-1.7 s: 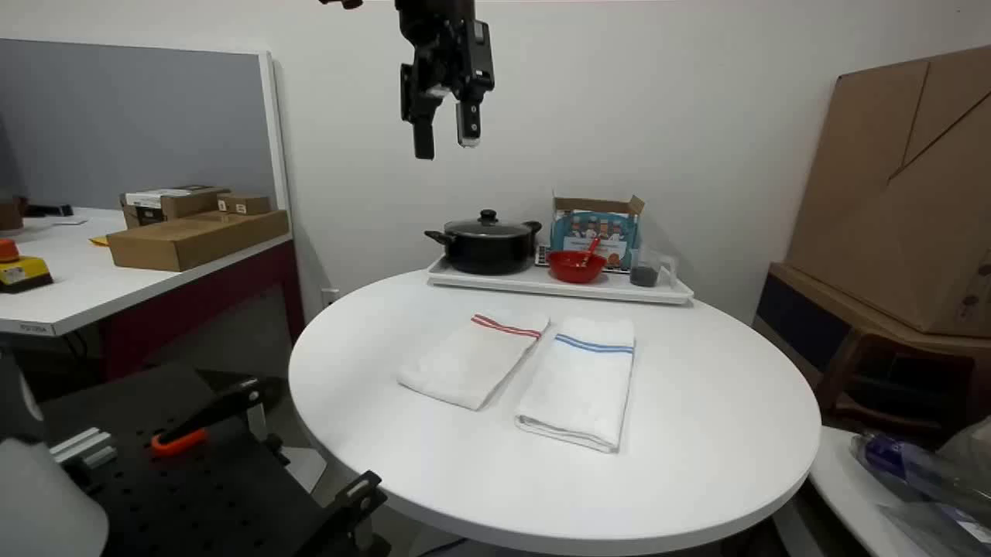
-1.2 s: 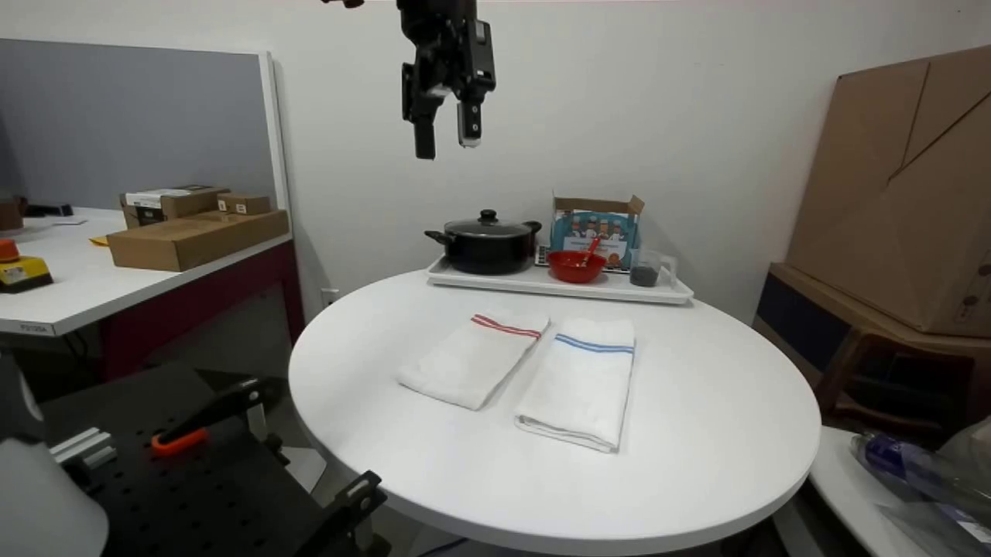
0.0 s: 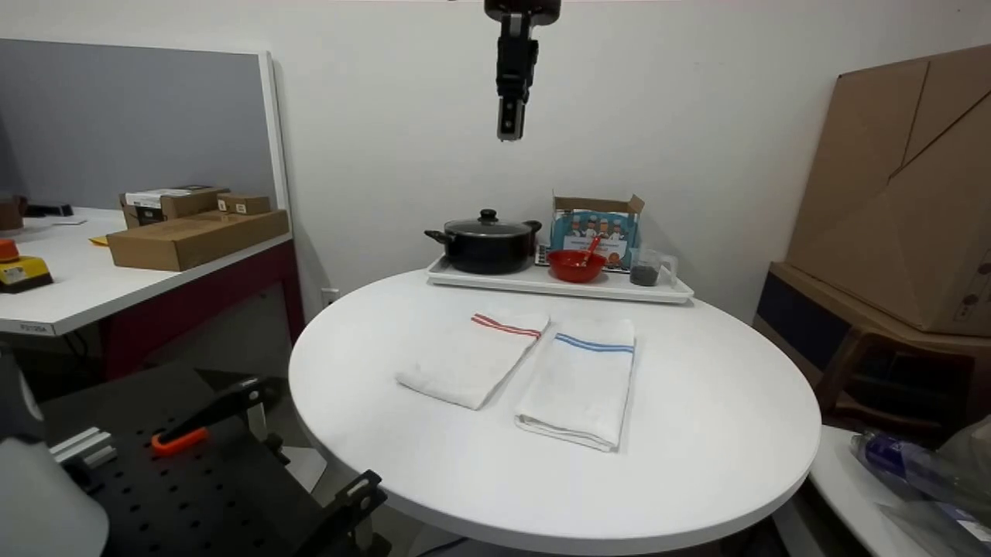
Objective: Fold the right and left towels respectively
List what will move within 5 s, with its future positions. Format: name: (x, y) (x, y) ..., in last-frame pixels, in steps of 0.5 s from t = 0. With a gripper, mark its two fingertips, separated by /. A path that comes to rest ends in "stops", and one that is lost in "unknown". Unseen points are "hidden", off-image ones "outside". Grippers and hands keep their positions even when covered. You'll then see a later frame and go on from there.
gripper: (512, 143)/(517, 141) (559, 216)/(582, 196) (591, 300)/(631, 269) (603, 377)/(664, 347) (557, 408)/(617, 384) (544, 416)/(596, 391) (550, 429)/(595, 402) (552, 442)/(583, 420) (560, 445)/(571, 437) (539, 453)/(543, 450) (515, 438)/(520, 435)

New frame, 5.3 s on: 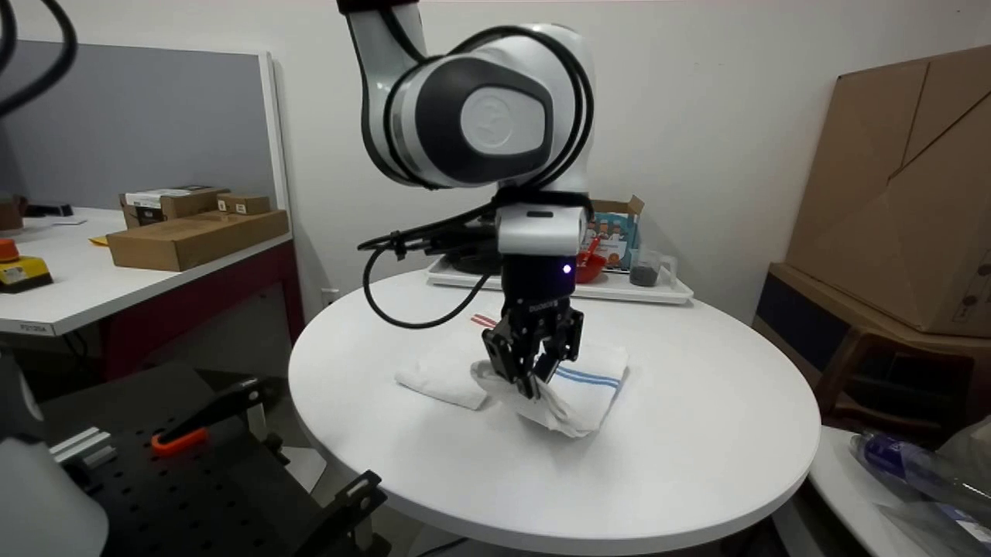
white towel with blue stripes: (562, 388) (567, 349) (567, 346) (572, 360) (577, 360) (582, 360) stops
gripper: (531, 400)/(536, 398) (570, 303)/(574, 302) (576, 306)/(580, 304) (600, 339)/(603, 338) (604, 334)/(606, 333) (594, 322)/(604, 317) (585, 309)/(608, 298) (535, 320)/(566, 310) (455, 326)/(493, 319) (430, 346)/(467, 330) (443, 350)/(475, 326)

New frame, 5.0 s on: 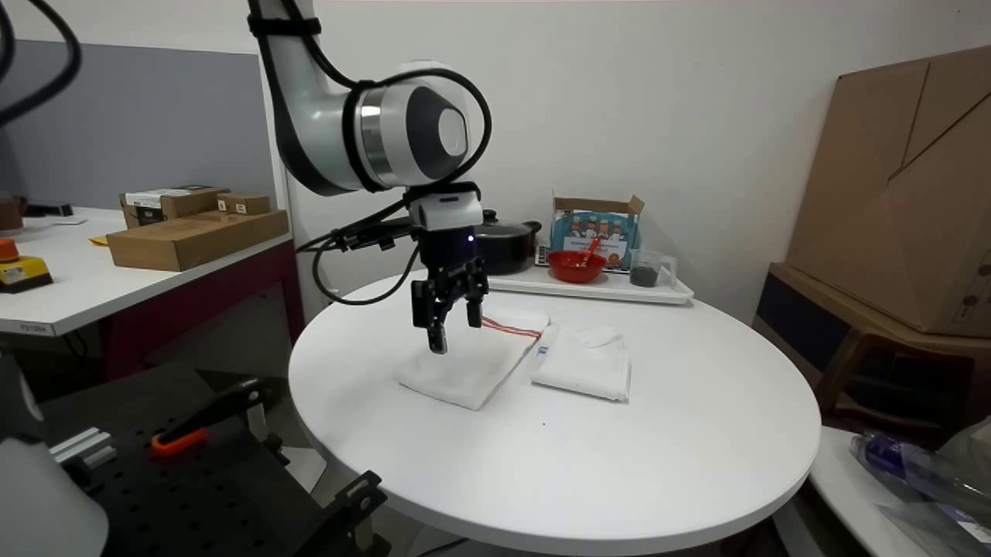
white towel with red stripes: (472, 357) (472, 357) (472, 357) (468, 359) (446, 367) (431, 359) (435, 334) (456, 333) (464, 343) (468, 351) (468, 351)
gripper: (443, 350)/(475, 326) (429, 379)/(464, 354) (428, 405)/(457, 382) (432, 398)/(441, 392) (402, 396)/(407, 393) (379, 357)/(384, 355) (427, 296)/(431, 294) (469, 295)/(473, 293) (486, 311)/(490, 309) (483, 320)/(494, 313) (483, 299)/(506, 285)

